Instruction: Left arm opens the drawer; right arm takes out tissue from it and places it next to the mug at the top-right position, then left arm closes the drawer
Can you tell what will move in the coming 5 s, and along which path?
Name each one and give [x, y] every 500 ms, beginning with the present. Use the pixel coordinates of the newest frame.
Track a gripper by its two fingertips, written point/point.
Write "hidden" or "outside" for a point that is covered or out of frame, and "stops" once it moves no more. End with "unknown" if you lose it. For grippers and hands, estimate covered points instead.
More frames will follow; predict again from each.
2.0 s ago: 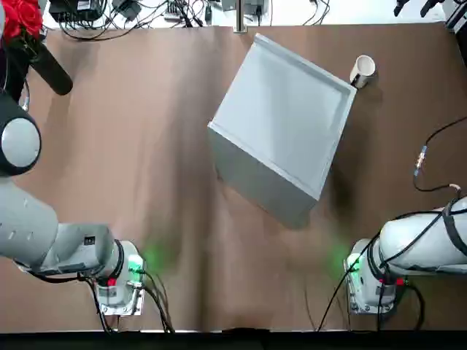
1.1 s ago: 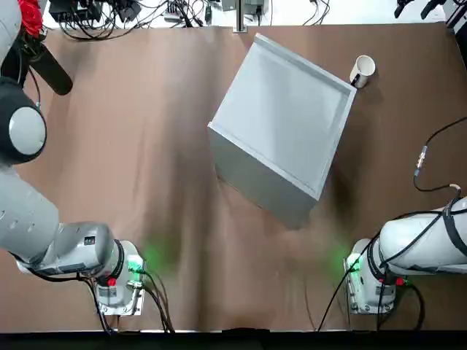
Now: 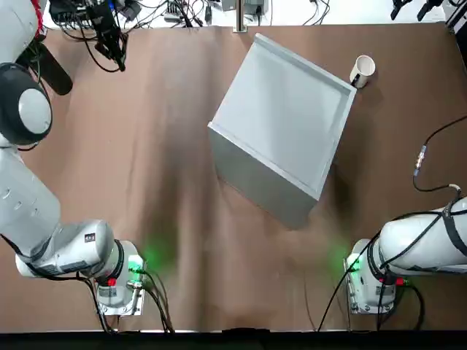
left gripper: [123, 71]/[120, 65] [153, 88]/[151, 77] [193, 94]/[189, 81] [211, 97]/[206, 83] [220, 104]/[217, 90] [225, 110]/[224, 97] [227, 113]/[228, 100] [229, 115]/[232, 102] [230, 117]/[233, 104] stops
right gripper: [393, 19]/[419, 20] [389, 20]/[416, 20] [385, 20]/[411, 20] [384, 20]/[410, 20] [383, 20]/[409, 20] [383, 18]/[409, 18] [384, 17]/[410, 17] stops

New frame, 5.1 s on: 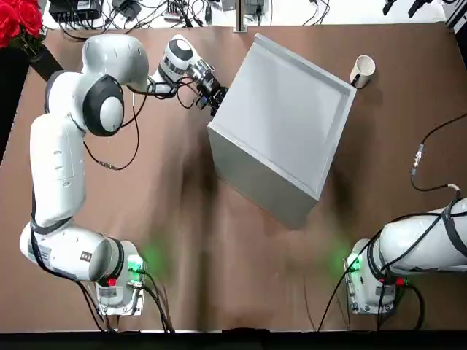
wooden drawer with gray front: hidden hidden hidden hidden hidden [256, 115] [240, 105] [226, 97] [221, 93] stops
green and yellow tissue pack: hidden hidden hidden hidden hidden hidden [227, 90] [215, 83] [210, 80] stops
left gripper: [230, 117]/[233, 107] [231, 114]/[233, 110] [231, 114]/[233, 110] [230, 114]/[232, 110] [230, 114]/[232, 109] [218, 106]/[220, 102] [202, 97]/[204, 92] [189, 89]/[191, 84] [183, 86]/[186, 82] [182, 90]/[187, 81] [173, 92]/[182, 81]
right gripper: [385, 15]/[410, 17] [386, 15]/[411, 17] [385, 15]/[411, 17] [384, 16]/[410, 17] [384, 16]/[409, 17] [384, 16]/[409, 17] [381, 14]/[406, 15] [363, 7]/[387, 9] [335, 14]/[358, 15] [304, 14]/[328, 20] [271, 11]/[295, 23]

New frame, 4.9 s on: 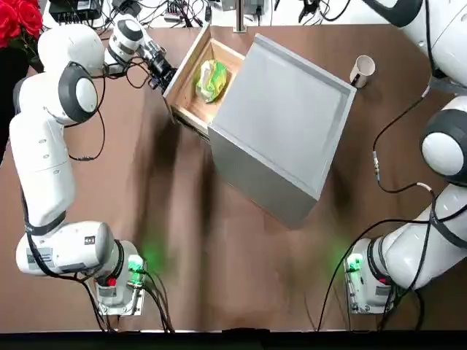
green and yellow tissue pack: [211, 81] [211, 81] [211, 81] [211, 81] [211, 81] [211, 81] [209, 82] [208, 80] [209, 58] [225, 29] [254, 5]
left gripper: [176, 96]/[186, 84] [153, 67]/[159, 59] [123, 41]/[130, 32] [78, 19]/[88, 14] [82, 15]/[97, 12] outside outside outside outside outside [132, 47]/[131, 35]
right gripper: [275, 10]/[299, 22] [242, 19]/[265, 32] [219, 35]/[242, 49] [203, 53]/[225, 65] [198, 72]/[221, 82] [199, 80]/[221, 89] [200, 82]/[218, 89] [203, 79]/[214, 84] [205, 55]/[216, 60] [221, 26]/[233, 30] [251, 3]/[264, 4]

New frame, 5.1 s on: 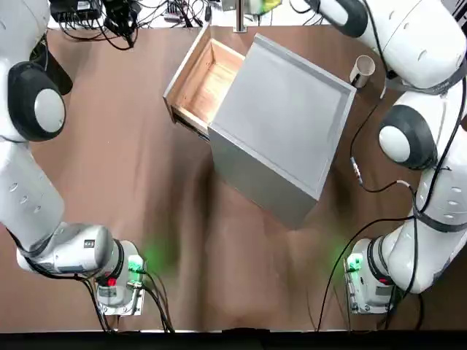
wooden drawer with gray front: [222, 94] [222, 94] [222, 94] [242, 106] hidden hidden hidden hidden hidden hidden hidden
green and yellow tissue pack: [258, 1] [309, 11] [351, 21] [343, 54] [338, 64] [337, 68] stops
left gripper: [132, 47]/[131, 35] [158, 56]/[157, 45] [180, 59]/[181, 50] [204, 69]/[205, 60] [215, 76]/[216, 68] [222, 82]/[224, 74] [229, 88]/[231, 79] stops
right gripper: [255, 0]/[268, 1] [307, 5]/[319, 7] [351, 15]/[360, 18] [341, 49]/[350, 52] [337, 59]/[347, 62] [336, 62]/[347, 65] [338, 62]/[351, 64] [358, 42]/[373, 42] outside outside outside

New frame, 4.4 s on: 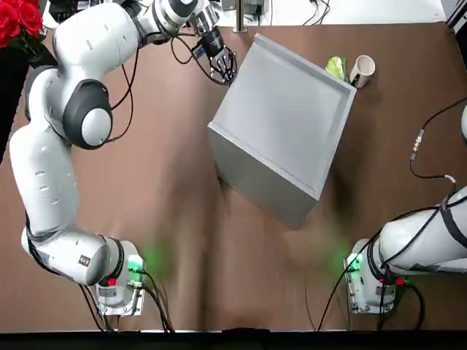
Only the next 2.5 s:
left gripper: [233, 90]/[235, 81] [232, 87]/[234, 78] [231, 84]/[233, 76] [188, 57]/[195, 48] [140, 27]/[153, 16] outside

